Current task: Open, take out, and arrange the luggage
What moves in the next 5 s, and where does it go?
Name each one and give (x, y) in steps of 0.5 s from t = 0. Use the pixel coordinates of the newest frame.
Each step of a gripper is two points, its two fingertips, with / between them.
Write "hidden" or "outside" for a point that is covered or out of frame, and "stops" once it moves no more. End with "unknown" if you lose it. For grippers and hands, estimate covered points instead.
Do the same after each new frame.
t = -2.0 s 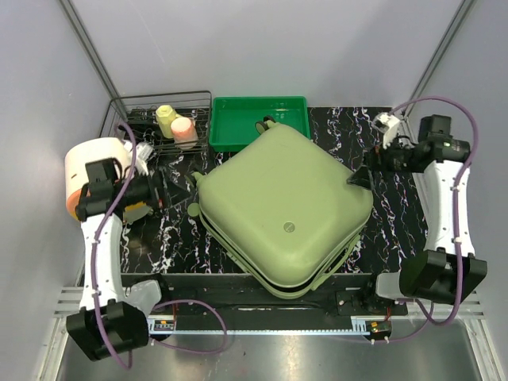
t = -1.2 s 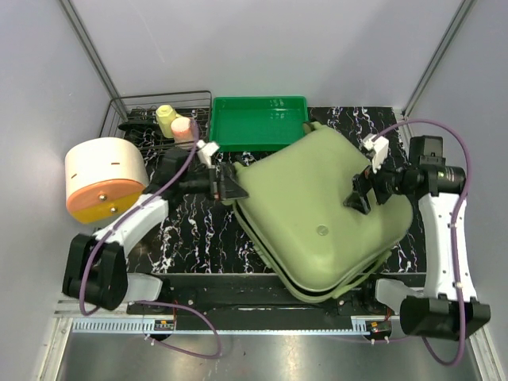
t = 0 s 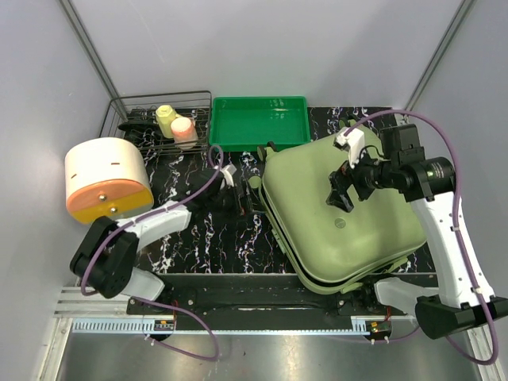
green hard-shell suitcase: (341, 208) (341, 208) (341, 208) (355, 203) (365, 199) (375, 197) (381, 193) (377, 193) stops
robot's left gripper: (248, 218)/(266, 210) (254, 224)/(271, 215) (256, 223)/(273, 215) (281, 228)/(298, 218) (299, 209)/(316, 197) (299, 208)/(316, 196) (309, 184)/(327, 175) (341, 138)/(354, 132) (276, 168)/(292, 158) (279, 182)/(296, 173) (285, 184)/(302, 175)
robot's right gripper: (328, 201)/(346, 180) (329, 216)/(341, 188) (331, 216)/(343, 188) (335, 209)/(352, 183) (338, 192)/(357, 166) (306, 187)/(314, 153) (314, 196)/(320, 160) (318, 204)/(312, 177) (322, 213)/(324, 183) (319, 213)/(324, 182) (318, 212)/(322, 182)

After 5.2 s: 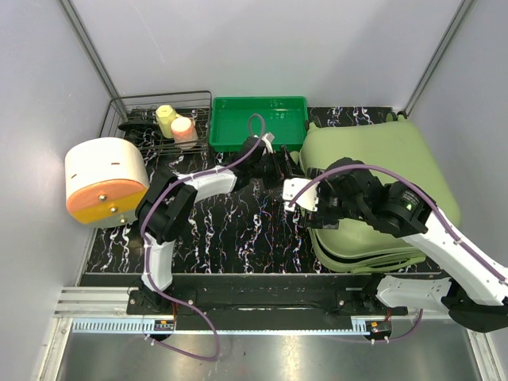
green hard-shell suitcase: (376, 195) (376, 195) (384, 194) (390, 187) (393, 181) (398, 181) (404, 181) (399, 181) (393, 182) (389, 183) (387, 183)
clear pink plastic case: hidden hidden hidden (313, 183) (313, 183) (313, 183) (313, 183) (303, 183) (294, 184) (286, 187) (284, 187)
white box with blue label: hidden hidden hidden hidden (335, 178) (335, 178) (335, 178) (325, 177) (317, 179) (308, 180) (306, 181)
robot's left gripper: (287, 184)/(304, 175) (287, 191)/(304, 182) (298, 190)/(318, 184) (327, 162)/(348, 160) (329, 152)/(349, 150) (286, 191)/(307, 190) (298, 197)/(315, 196) (289, 195)/(290, 195) (279, 199)/(279, 198) (264, 203)/(281, 202) (224, 156)/(246, 159)
robot's right gripper: (315, 212)/(319, 182) (313, 213)/(317, 183) (313, 223)/(311, 195) (315, 216)/(311, 202) (375, 182)/(375, 171) (452, 171)/(467, 145) (481, 157)/(506, 127) (472, 153)/(503, 126) (453, 159)/(485, 134) (430, 162)/(461, 139) (399, 160)/(426, 138)

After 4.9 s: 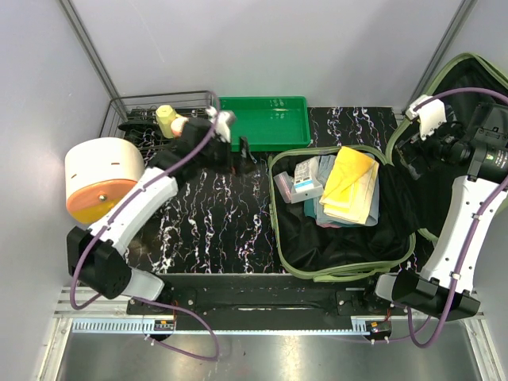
robot's left gripper: (234, 165)/(257, 169) (159, 165)/(184, 170) (129, 201)/(152, 210) (135, 190)/(155, 198) (159, 164)/(177, 174) (188, 167)/(206, 178) (123, 208)/(142, 198) (106, 209)/(113, 200) (101, 197)/(107, 191) (106, 198)/(111, 192) (105, 195)/(110, 190)
robot's right gripper: (404, 161)/(432, 138) (364, 162)/(385, 140) (331, 169)/(345, 150) (331, 173)/(346, 153) (334, 171)/(350, 151) (318, 183)/(331, 165) (303, 189)/(314, 173) (302, 183)/(313, 167) (302, 180)/(313, 164) stops

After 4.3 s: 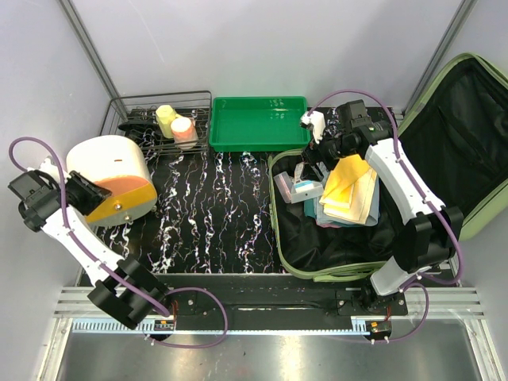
clear pink plastic case: (284, 187) (284, 187) (284, 187) (284, 187) (284, 187) (284, 187) (284, 187) (283, 186) (282, 180) (274, 167) (234, 159)
robot's left gripper: (104, 197)/(109, 191) (104, 195)/(108, 189) (113, 203)/(117, 198) (128, 217)/(132, 212) (135, 230)/(147, 212) (130, 202)/(152, 191) (140, 202)/(162, 197) (142, 194)/(166, 193) (155, 190)/(178, 193) (179, 185)/(198, 191) (214, 168)/(228, 175)
robot's right gripper: (302, 178)/(313, 162) (301, 177)/(313, 161) (302, 178)/(313, 162) (302, 179)/(313, 162) (302, 179)/(313, 162) (298, 181)/(308, 167) (283, 185)/(292, 176) (280, 188)/(288, 182) (281, 175)/(288, 169) (271, 165)/(277, 159) (232, 154)/(234, 149)

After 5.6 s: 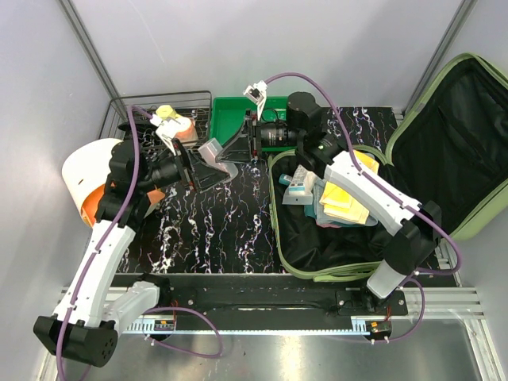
clear pink plastic case: (218, 160) (207, 160) (160, 167) hidden hidden hidden hidden hidden hidden hidden hidden
robot's left gripper: (217, 165)/(229, 173) (212, 165)/(218, 167) (143, 170)/(159, 175) (88, 184)/(104, 195) (85, 184)/(106, 204) (68, 167)/(99, 191) (96, 190)/(127, 211) (92, 202)/(124, 218) (81, 180)/(113, 195) (83, 173)/(115, 185) (99, 208)/(134, 199)
robot's right gripper: (216, 157)/(219, 151) (212, 157)/(215, 151) (216, 154)/(224, 141) (223, 160)/(231, 146) (229, 165)/(236, 150) (232, 166)/(240, 152) (232, 167)/(239, 152) (230, 168)/(237, 156) (230, 168)/(237, 157) (230, 169)/(237, 157) (233, 173)/(240, 160)

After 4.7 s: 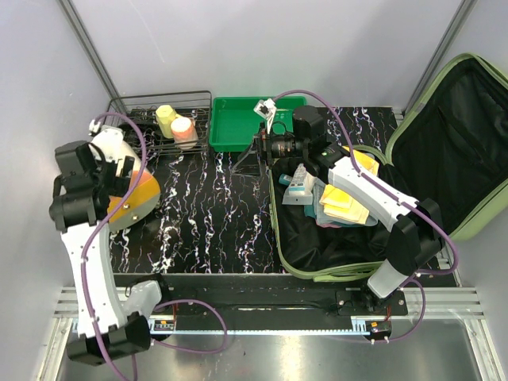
white and orange drawer organizer: (110, 184) (110, 184) (110, 184) (110, 184) (110, 184) (110, 184) (110, 184) (110, 184) (110, 184) (109, 181) (108, 173)
robot's left gripper: (81, 173)/(118, 180) (113, 224)/(144, 211) (140, 218)/(167, 209) (124, 207)/(149, 227) (129, 208)/(125, 235) (134, 227)/(129, 240) (133, 225)/(131, 232) (133, 228)/(132, 233) (138, 224)/(137, 231) (151, 194)/(149, 201) (157, 166)/(152, 179)
robot's right gripper: (231, 171)/(238, 159) (233, 173)/(241, 159) (237, 177)/(245, 162) (233, 167)/(241, 151) (236, 173)/(246, 158) (247, 184)/(260, 168) (252, 188)/(266, 172) (254, 191)/(268, 175) (256, 193)/(269, 177) stops

